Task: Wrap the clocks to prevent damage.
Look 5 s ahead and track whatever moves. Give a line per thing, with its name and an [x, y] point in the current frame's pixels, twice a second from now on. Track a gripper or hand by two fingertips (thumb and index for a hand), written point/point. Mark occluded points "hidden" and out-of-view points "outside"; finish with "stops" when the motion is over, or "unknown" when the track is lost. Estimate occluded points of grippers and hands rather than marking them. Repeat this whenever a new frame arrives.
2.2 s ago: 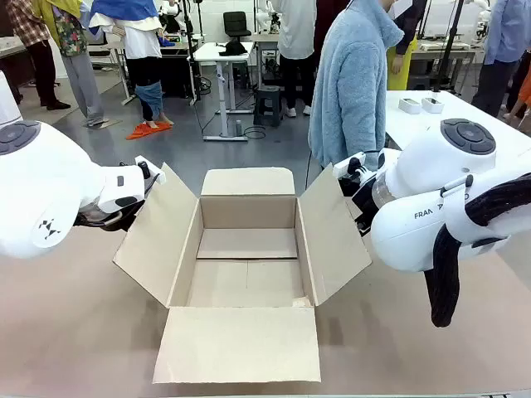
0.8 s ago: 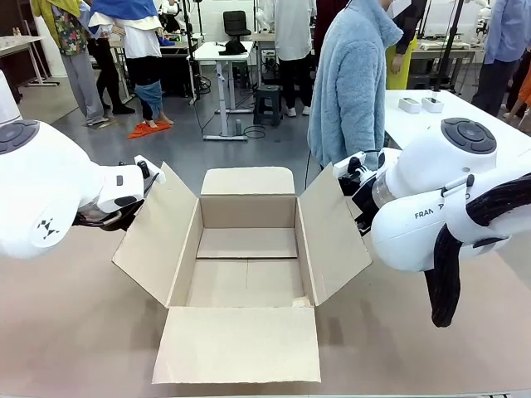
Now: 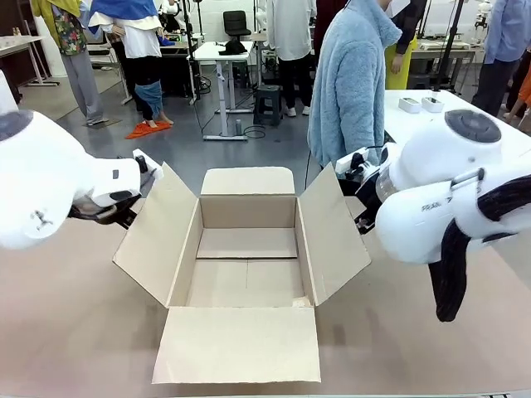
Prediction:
hand on the left: outside outside [383, 176]/[378, 183] [390, 148]/[384, 153] outside [440, 101]/[446, 102] [441, 104]/[447, 104] outside outside outside outside
robot's left gripper: [158, 242]/[132, 224] [93, 178]/[67, 158] [63, 143]/[36, 122] [67, 145]/[43, 123] [77, 135]/[82, 114] [86, 158]/[93, 144] [85, 157]/[92, 143] [87, 149]/[90, 144] [88, 154]/[90, 149] [89, 153]/[89, 153] [91, 162]/[91, 162]
robot's right gripper: [370, 222]/[343, 241] [427, 153]/[391, 171] [439, 112]/[398, 134] [437, 110]/[398, 131] [401, 128]/[380, 141] [402, 142]/[385, 150] [403, 143]/[387, 152] [395, 154]/[386, 163] [388, 160]/[386, 163] [387, 163]/[387, 163] [362, 174]/[361, 174]

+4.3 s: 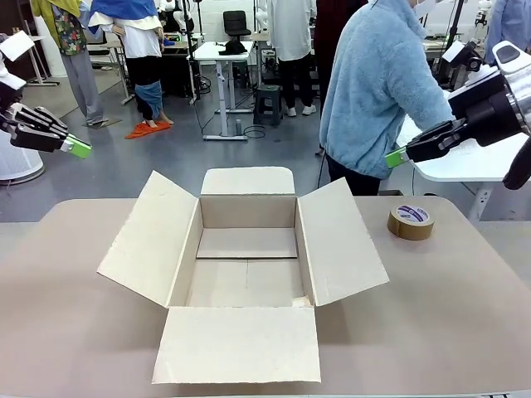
clear bubble wrap sheet: [431, 132] hidden hidden hidden hidden hidden [440, 132] [440, 132] [440, 132] [440, 131] [441, 127]
hand on the left: outside outside outside outside outside outside outside outside outside [434, 122]/[430, 130] [453, 99]/[455, 103]
robot's left gripper: [88, 152]/[88, 152] [89, 156]/[89, 156] [94, 171]/[94, 171] [120, 198]/[120, 198] [122, 198]/[122, 197] [144, 210]/[144, 209] [157, 224]/[157, 224] [149, 234]/[148, 234] [147, 254]/[147, 254] [158, 260]/[158, 260] [157, 262]/[157, 262]
robot's right gripper: [387, 162]/[387, 162] [381, 164]/[381, 165] [325, 188]/[325, 188] [340, 205]/[340, 205] [339, 203]/[338, 203] [327, 224]/[327, 224] [337, 228]/[337, 228] [341, 248]/[340, 248] [345, 264]/[344, 263] [339, 262]/[339, 262] [340, 262]/[340, 262]

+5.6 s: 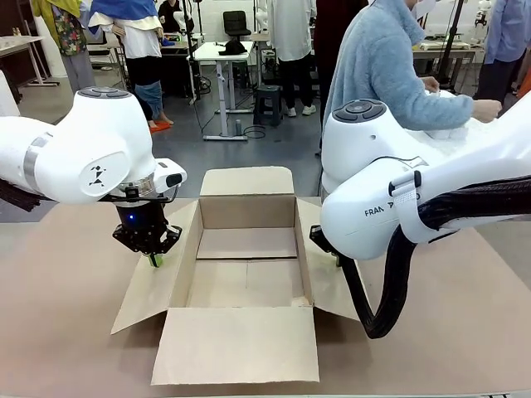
clear bubble wrap sheet: [454, 125] [453, 128] [452, 132] [451, 134] [451, 133] [451, 133] [451, 131] [450, 127] [443, 126] [436, 130] [437, 131]
hand on the left: [496, 106]/[500, 109] outside outside outside outside outside outside [501, 114]/[505, 119] [480, 125]/[482, 130] [466, 138]/[468, 144] [468, 138]/[470, 144]
hand on the right: [433, 90]/[438, 88] outside outside outside outside outside outside [447, 94]/[453, 92] [424, 100]/[430, 99] [417, 111]/[424, 110] [426, 114]/[435, 115]

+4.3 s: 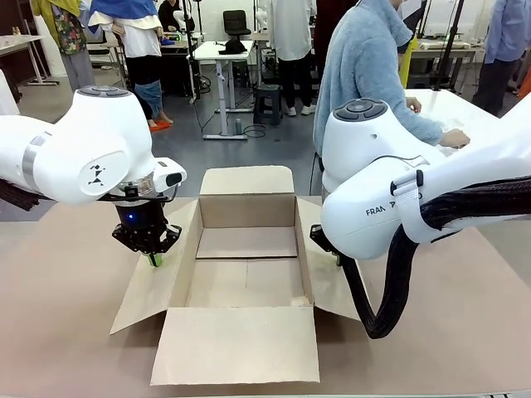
clear bubble wrap sheet: [436, 130] [437, 131] [438, 131] [441, 131] [445, 125] [447, 117] [444, 117] [442, 118] stops
hand on the left: [465, 138]/[467, 143] [467, 138]/[469, 144] [470, 138]/[472, 145] [473, 136]/[476, 142] [477, 122]/[480, 126] [470, 101]/[473, 105] [457, 100]/[459, 103] [449, 105]/[452, 109] [442, 109]/[445, 114] [438, 112]/[441, 117] [435, 115]/[437, 120]
hand on the right: [414, 109]/[420, 109] [423, 113]/[431, 113] [431, 116]/[442, 118] [435, 117]/[448, 119] [434, 115]/[446, 117] outside outside outside [417, 105]/[424, 105] [417, 104]/[428, 102] [417, 102]/[432, 99]

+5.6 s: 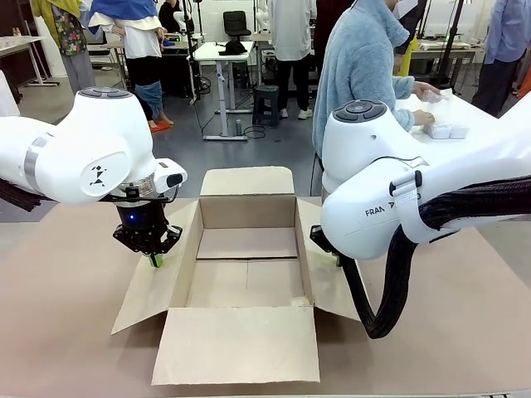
small white clock: [439, 129] [439, 129] [439, 129] hidden hidden [424, 131] [424, 131] [424, 131] [424, 131] [414, 125] hidden
small white clock: [456, 129] [456, 129] [456, 129] [456, 129] [453, 129] [439, 130] [439, 130] [439, 130] [439, 130] [431, 125] hidden
clear bubble wrap sheet: [441, 117] [444, 122] [446, 125] [445, 127] [441, 128] [429, 128] [429, 128] [429, 128] [429, 128] [419, 121] hidden
hand on the left: [431, 116]/[434, 121] [431, 116]/[436, 120] [451, 114]/[453, 119] [457, 126]/[458, 132] [451, 127]/[454, 133] [430, 123]/[436, 132] [429, 123]/[436, 131] [429, 123]/[436, 131] [430, 122]/[437, 130] [420, 116]/[428, 124] outside
hand on the right: [422, 99]/[440, 94] [437, 111]/[455, 113] [442, 115]/[457, 117] [443, 117]/[457, 117] [420, 117]/[432, 116] [406, 121]/[417, 114] [405, 120]/[416, 114] [405, 120]/[416, 114] [404, 119]/[415, 114] [397, 114]/[407, 109] outside

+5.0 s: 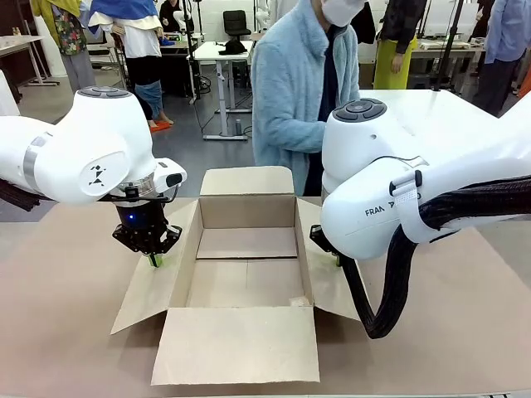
small white clock: hidden [313, 139] [265, 144] [247, 248] [244, 271] stops
small white clock: hidden [320, 132] [265, 135] [248, 231] [244, 253] stops
clear bubble wrap sheet: hidden [316, 128] [265, 132] [247, 227] [245, 247] stops
hand on the left: outside [300, 114]/[297, 131] [251, 121]/[234, 138] [237, 205]/[217, 223] [231, 195]/[217, 215] outside outside outside outside outside outside
hand on the right: outside outside [296, 127]/[300, 143] [266, 203]/[282, 224] [269, 186]/[275, 206] outside outside outside outside outside [322, 201]/[325, 208]
robot's left gripper: [157, 262]/[157, 262] [157, 262]/[157, 262] [157, 262]/[157, 262] [157, 262]/[157, 262] [157, 262]/[157, 262] [157, 262]/[157, 262] [152, 251]/[151, 251] [108, 216]/[108, 216] [96, 216]/[96, 216] [71, 216]/[71, 216] [21, 198]/[21, 198]
robot's right gripper: [340, 262]/[340, 262] [340, 262]/[340, 262] [340, 262]/[340, 262] [340, 262]/[340, 262] [340, 262]/[340, 262] [340, 262]/[340, 262] [346, 254]/[346, 254] [390, 216]/[389, 216] [398, 208]/[398, 209] [406, 202]/[406, 203] [467, 229]/[467, 229]

